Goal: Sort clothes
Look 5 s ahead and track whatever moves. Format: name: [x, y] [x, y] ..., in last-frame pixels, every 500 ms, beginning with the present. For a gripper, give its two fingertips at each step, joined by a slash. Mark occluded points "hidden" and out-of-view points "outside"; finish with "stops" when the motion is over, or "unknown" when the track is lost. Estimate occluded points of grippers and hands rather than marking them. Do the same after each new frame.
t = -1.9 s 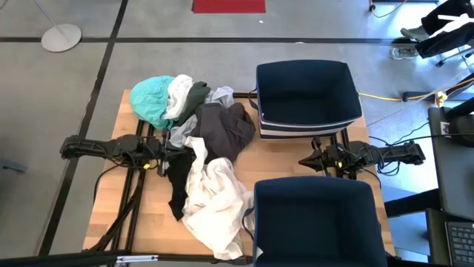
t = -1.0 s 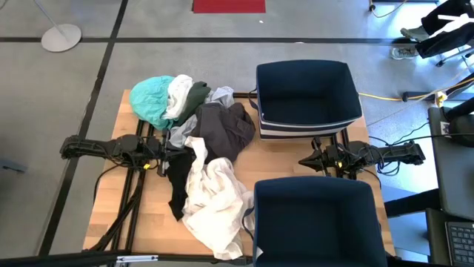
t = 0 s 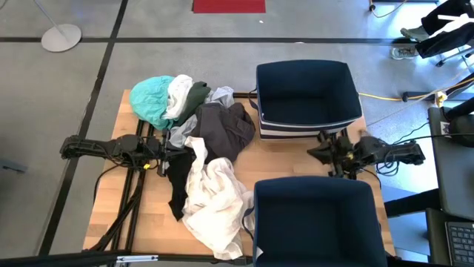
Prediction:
small white cloth: [197, 162] [197, 162] [197, 162] [197, 162] [197, 162] [197, 162] [197, 162] [198, 161] [201, 158] [212, 147] [239, 108]
robot's right gripper: [307, 152]/[307, 151] [299, 133]/[299, 133] [259, 123]/[259, 123] [213, 131]/[213, 130] [200, 153]/[200, 144] [202, 170]/[198, 158] [201, 172]/[196, 162] [203, 168]/[200, 162] [201, 156]/[201, 155] [209, 127]/[209, 126] [243, 80]/[244, 79]

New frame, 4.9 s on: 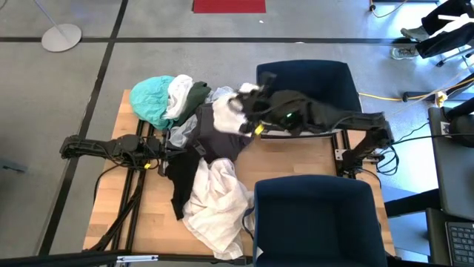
small white cloth: [232, 111] [270, 95] [294, 89] [291, 103] [285, 115] stops
large white shirt: [218, 208] [218, 208] [218, 208] [218, 208] [218, 208] [218, 208] [218, 208] [218, 208] [218, 208] [218, 207] [217, 198]
robot's right gripper: [234, 90]/[235, 89] [281, 55]/[282, 54] [301, 65]/[302, 64] [298, 76]/[299, 75] [282, 84]/[290, 78] [226, 124]/[229, 112] [211, 168]/[210, 152] [212, 184]/[210, 169] [219, 181]/[217, 171] [217, 173]/[217, 172] [210, 157]/[210, 156]

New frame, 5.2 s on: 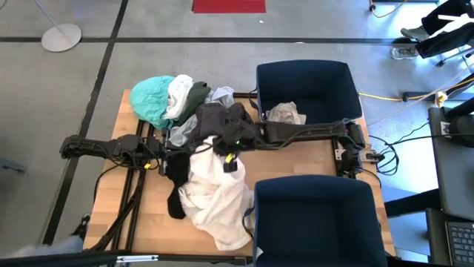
large white shirt: [216, 192] [221, 155] [240, 111] [267, 79] [292, 76] [291, 93] [281, 106] [277, 110] stops
robot's right gripper: [210, 145]/[210, 145] [216, 101]/[216, 100] [249, 44]/[250, 43] outside outside [336, 43]/[337, 43] [314, 76]/[314, 75] [307, 90]/[309, 88] [303, 83]/[314, 76] [271, 90]/[279, 79] [258, 111]/[264, 98]

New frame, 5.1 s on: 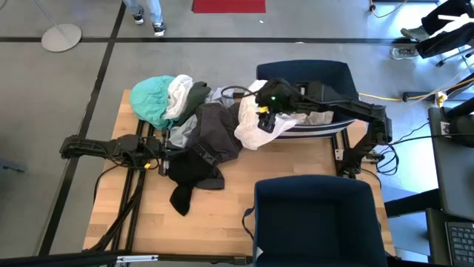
large white shirt: [280, 111] [279, 111] [278, 109] [280, 103] [288, 91] [301, 94] [301, 99] [298, 103] stops
robot's right gripper: [257, 113]/[263, 99] [256, 115]/[261, 103] [260, 106]/[260, 105] [267, 94]/[268, 93] [298, 68]/[299, 67] [328, 72]/[330, 71] [321, 78]/[323, 77] [302, 87]/[304, 86] [291, 98]/[296, 93] [289, 98]/[299, 89] [269, 98]/[278, 88]

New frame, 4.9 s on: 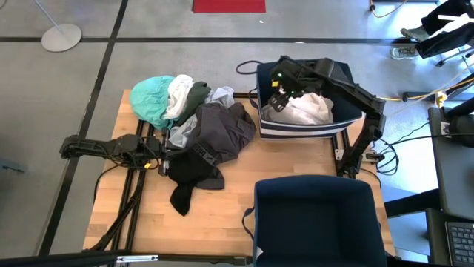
black garment: [188, 175] [188, 175] [188, 175] [188, 175] [188, 175] [188, 175] [189, 175] [198, 166] [225, 131] [252, 95] [269, 98]
robot's right gripper: [277, 97]/[286, 87] [234, 117]/[239, 103] [208, 151]/[209, 137] [207, 165]/[209, 153] [204, 174]/[204, 162] [201, 170]/[202, 162] [202, 165]/[202, 164] [209, 151]/[209, 151] [227, 116]/[227, 115] [266, 66]/[266, 65] [319, 30]/[320, 30]

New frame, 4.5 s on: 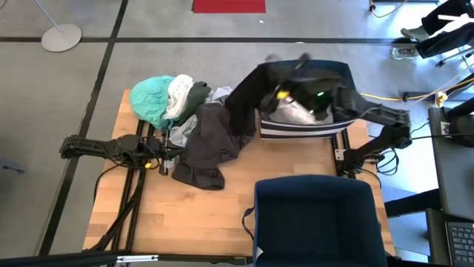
black garment: [252, 95] [269, 98] [285, 101] [296, 102] [297, 100] [297, 99] stops
robot's right gripper: [266, 66]/[266, 65] [319, 30]/[320, 30] [314, 60]/[314, 60] [297, 80]/[297, 80] [293, 91]/[302, 84] [295, 87]/[308, 79] [253, 93]/[262, 81] [220, 126]/[224, 111] [216, 133]/[220, 119] [226, 137]/[231, 124] [226, 141]/[231, 130]

